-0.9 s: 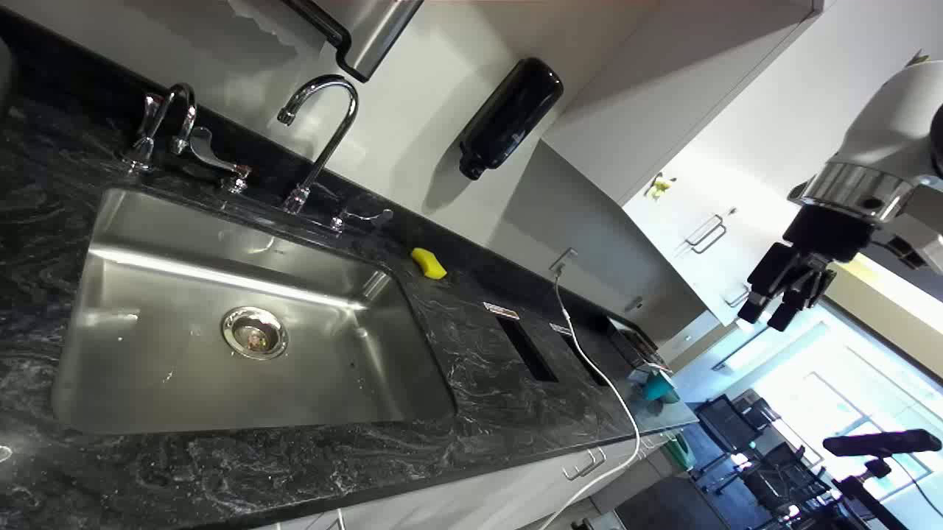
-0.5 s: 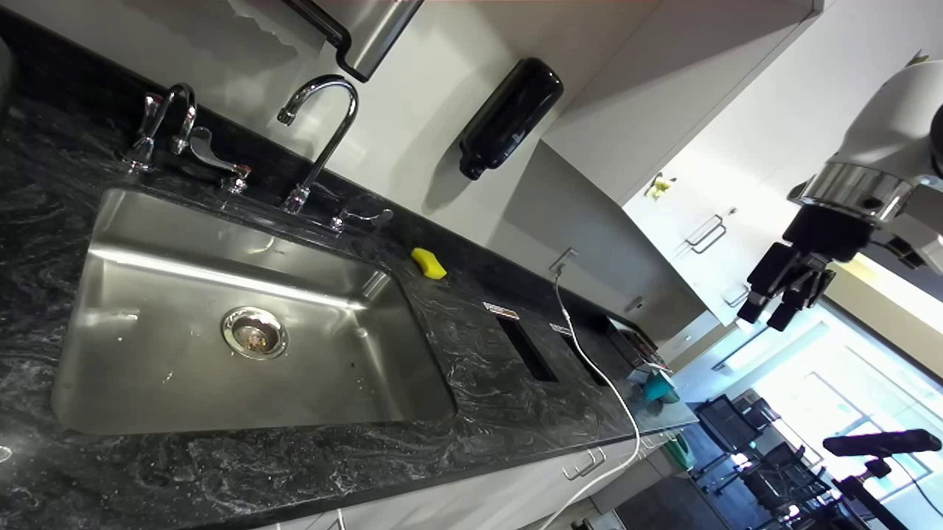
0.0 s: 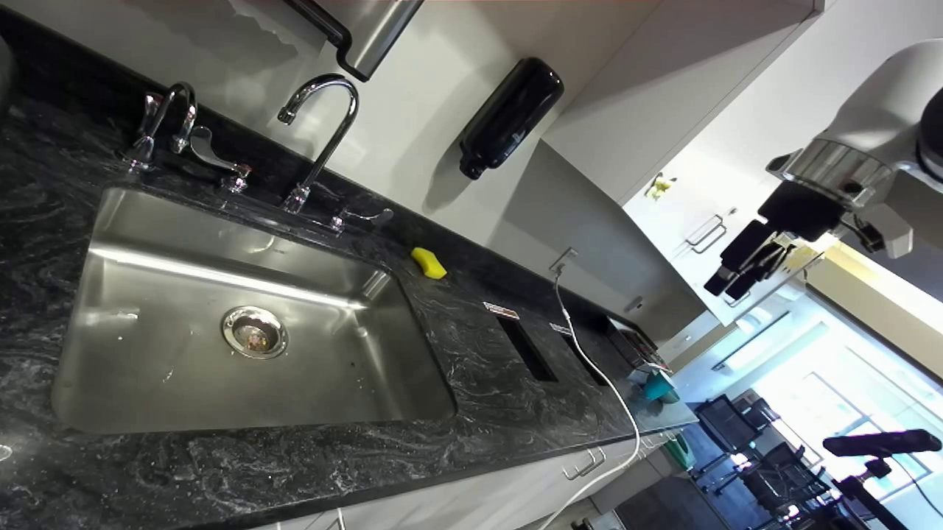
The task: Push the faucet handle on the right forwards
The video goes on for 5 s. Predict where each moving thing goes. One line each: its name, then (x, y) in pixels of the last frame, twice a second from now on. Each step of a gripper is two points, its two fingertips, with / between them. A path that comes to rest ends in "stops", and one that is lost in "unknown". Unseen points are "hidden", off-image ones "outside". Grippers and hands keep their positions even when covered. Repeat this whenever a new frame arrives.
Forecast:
gripper: (730, 297)/(711, 293) (654, 250)/(647, 256) (611, 231)/(612, 247) (595, 213)/(591, 229) (531, 181)/(524, 206) (488, 152)/(479, 180) (460, 167)/(450, 193) (458, 166)/(448, 192) (442, 170)/(433, 200) (420, 185)/(414, 217) (405, 188)/(400, 220)

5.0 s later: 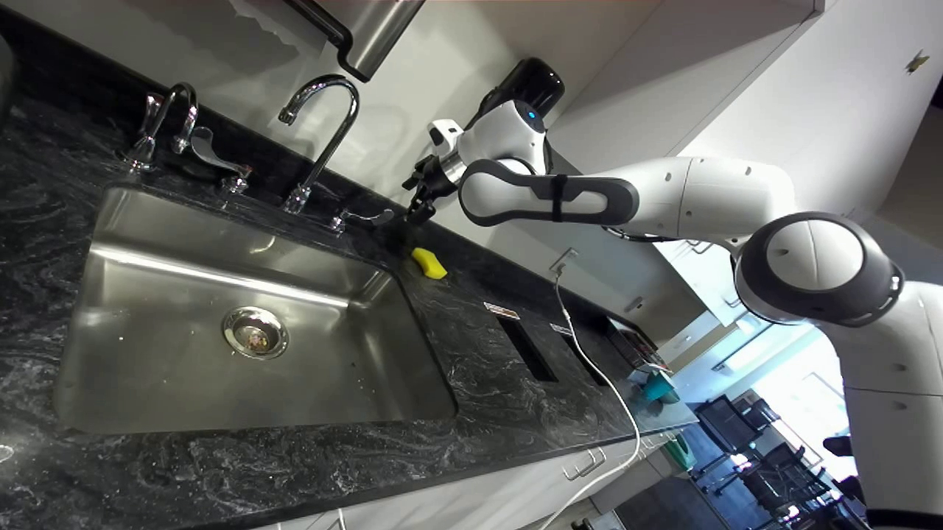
gripper: (405, 188)/(400, 220) (391, 194)/(386, 225) (385, 197)/(380, 228) (384, 206)/(379, 236) (380, 216)/(377, 232) (380, 221)/(379, 227) (380, 224)/(380, 229) (381, 226)/(380, 230) (380, 228)/(378, 232) (381, 227)/(378, 231) (404, 179)/(394, 196)

